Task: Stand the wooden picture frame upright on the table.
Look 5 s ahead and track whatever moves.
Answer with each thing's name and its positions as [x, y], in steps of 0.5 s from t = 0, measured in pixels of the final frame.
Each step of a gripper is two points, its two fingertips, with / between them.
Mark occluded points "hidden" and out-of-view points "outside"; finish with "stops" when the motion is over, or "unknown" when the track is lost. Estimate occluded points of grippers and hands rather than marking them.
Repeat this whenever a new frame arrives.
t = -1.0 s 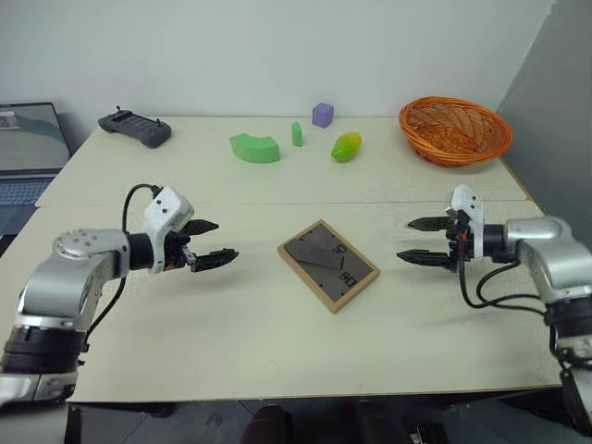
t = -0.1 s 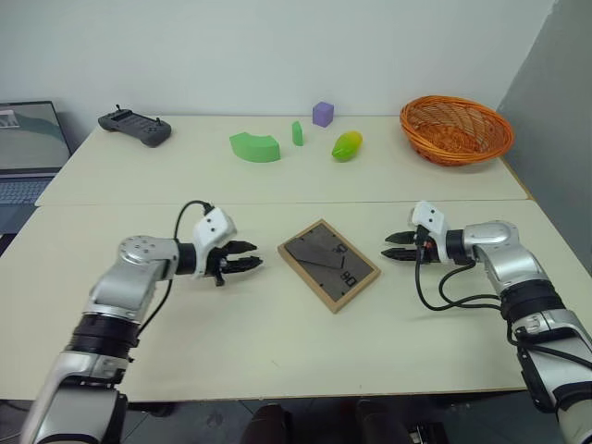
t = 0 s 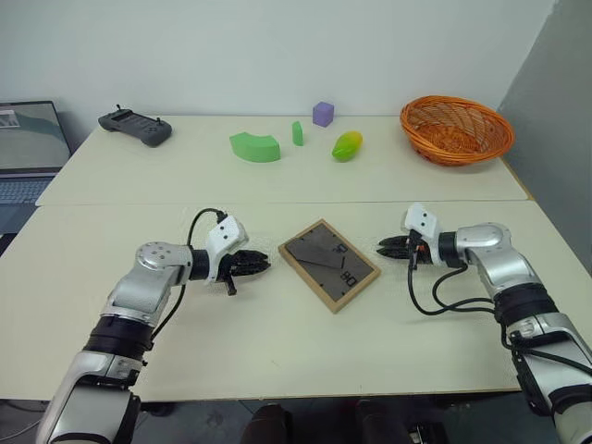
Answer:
wooden picture frame: [329, 265] [323, 266] [317, 268] [315, 268] [315, 268] [302, 268] [302, 261] [308, 251] [304, 239] [300, 227] [296, 222]
left gripper: [268, 256]/[271, 265] [271, 252]/[273, 257] [274, 248]/[274, 250] [253, 276]/[250, 273] [269, 282]/[265, 278] [282, 284]/[287, 280] [289, 283]/[293, 280] [290, 274]/[293, 271] [287, 265]/[290, 261] [284, 255]/[287, 251] [281, 251]/[284, 247]
right gripper: [378, 243]/[376, 251] [369, 261]/[368, 266] [360, 279]/[360, 282] [362, 259]/[362, 260] [354, 264]/[354, 266] [333, 270]/[333, 272] [333, 270]/[333, 272] [335, 261]/[333, 267] [327, 239]/[321, 255] [318, 216]/[308, 243] [322, 207]/[312, 236]

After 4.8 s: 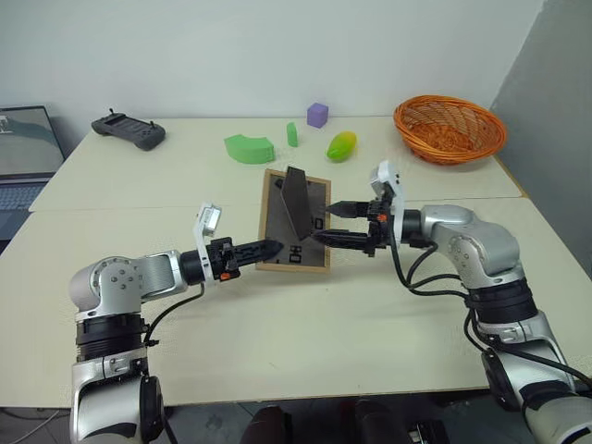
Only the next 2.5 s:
wooden picture frame: [295, 220] [298, 225] [301, 228] [301, 217] [301, 206] [300, 215]
left gripper: [280, 250]/[283, 245] [281, 254]/[285, 249] [283, 256]/[287, 253] [261, 241]/[273, 247] [239, 226]/[260, 241] [221, 217]/[248, 240]
right gripper: [326, 209]/[311, 236] [317, 203]/[313, 235] [311, 200]/[316, 233] [310, 207]/[311, 231] [309, 214]/[306, 228] [307, 232]/[302, 239]

